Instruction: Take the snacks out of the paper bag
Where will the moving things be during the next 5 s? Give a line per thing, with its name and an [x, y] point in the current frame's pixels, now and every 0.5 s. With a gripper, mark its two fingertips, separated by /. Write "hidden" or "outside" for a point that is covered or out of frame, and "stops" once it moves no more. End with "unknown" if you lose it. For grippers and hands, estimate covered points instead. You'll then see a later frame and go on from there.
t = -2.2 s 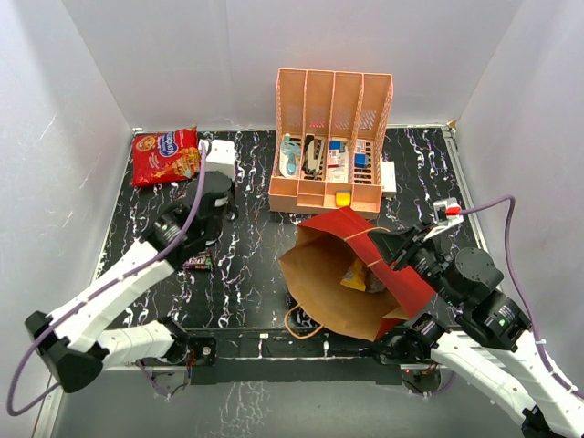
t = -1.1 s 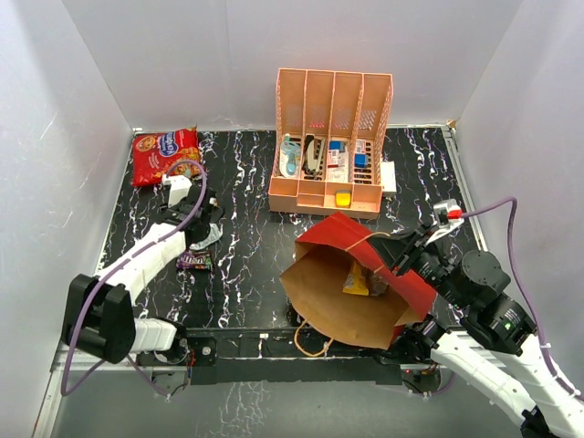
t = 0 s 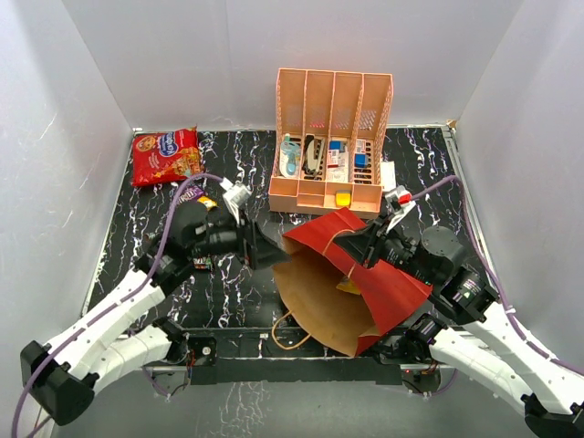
yellow M&M's packet: [351, 280] [352, 280] [354, 281] hidden hidden hidden [323, 269] [285, 251] [249, 217] [264, 242] [268, 239]
left gripper: [286, 252]/[290, 260] [323, 323]/[333, 337] [349, 288]/[353, 302] [357, 273]/[365, 288] [354, 271]/[362, 282] [343, 275]/[347, 281] [315, 276]/[318, 282] [276, 262]/[279, 267] [237, 226]/[241, 231] [245, 219]/[249, 229] [270, 222]/[271, 237]
right gripper: [333, 240]/[337, 237] [339, 237]/[342, 235] [338, 237]/[341, 234] [338, 236]/[341, 233] [338, 237]/[342, 235] [343, 238]/[346, 235] [348, 238]/[351, 235] stops

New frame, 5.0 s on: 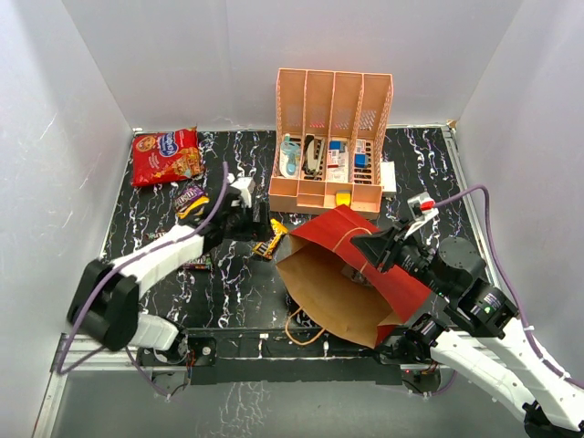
yellow M&M's packet: [268, 239] [262, 240] [238, 234] [198, 238] stops
left gripper: [271, 223]/[273, 237] [263, 232]/[271, 241] [239, 229]/[245, 233] [211, 218]/[219, 225] [247, 210]/[253, 225] [293, 268]/[299, 275] [318, 275]/[324, 284] [343, 276]/[347, 287] [358, 273]/[361, 287] [363, 273]/[366, 287] [366, 270]/[370, 283]
right gripper: [350, 240]/[354, 237] [354, 239]/[358, 236] [352, 240]/[356, 237] [346, 243]/[349, 240] [322, 253]/[326, 250] [329, 246]/[333, 243] [335, 240]/[339, 237] [338, 234]/[341, 231] [338, 230]/[342, 228] [343, 228]/[347, 226] [350, 229]/[353, 227]

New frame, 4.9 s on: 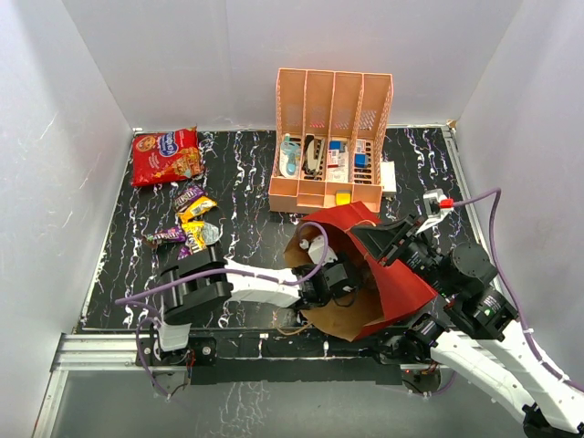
red paper bag: [358, 271] [364, 265] [365, 265] [368, 267] [368, 269] [372, 276] [371, 269] [369, 274] [371, 268] [374, 262] [374, 261]
silver and blue snack pouch: hidden hidden [364, 277] [347, 280] [346, 263] hidden hidden [364, 266] hidden hidden hidden
left gripper: [365, 271]/[369, 286] [367, 263]/[370, 271] [361, 257]/[364, 262] [340, 256]/[341, 260] [318, 238]/[320, 243] [332, 268]/[336, 277] [344, 287]/[349, 295] [363, 275]/[368, 288] [366, 267]/[370, 280] [368, 259]/[372, 272] [370, 252]/[373, 262]
right gripper: [349, 229]/[353, 226] [357, 232]/[361, 230] [368, 236]/[372, 233] [377, 239]/[381, 237] [374, 243]/[377, 240] [350, 256]/[354, 253] [352, 241]/[356, 239] [354, 237]/[358, 235] stops

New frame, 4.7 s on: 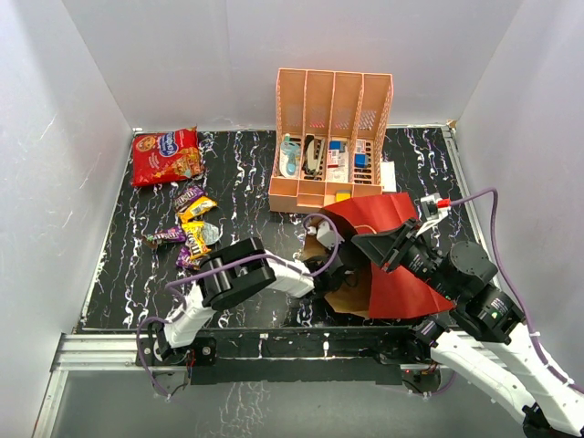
red paper bag: [375, 259] [373, 262] [372, 272] [377, 271] [359, 275] [326, 286] [353, 261] [382, 255] [388, 250] [396, 252] [405, 254]
silver and blue snack pouch: hidden hidden [360, 268] [323, 263] [273, 242] [221, 211] [213, 217] [206, 223] [216, 223] [234, 213] [235, 213]
left gripper: [369, 255]/[372, 268] [370, 249]/[373, 256] [362, 256]/[364, 260] [317, 251]/[319, 257] [269, 232]/[271, 238] [223, 205]/[227, 211] [216, 207]/[220, 212] [206, 208]/[211, 211] [204, 216]/[211, 213] [215, 169]/[222, 188] [235, 145]/[248, 159]
right gripper: [351, 238]/[355, 235] [359, 237]/[362, 235] [363, 235]/[367, 233] [373, 233]/[377, 230] [363, 230]/[367, 227] [338, 227]/[341, 224] [386, 217]/[390, 214] [427, 228]/[431, 224] [429, 255]/[433, 249] [434, 248]/[433, 216] [454, 238]/[450, 200]

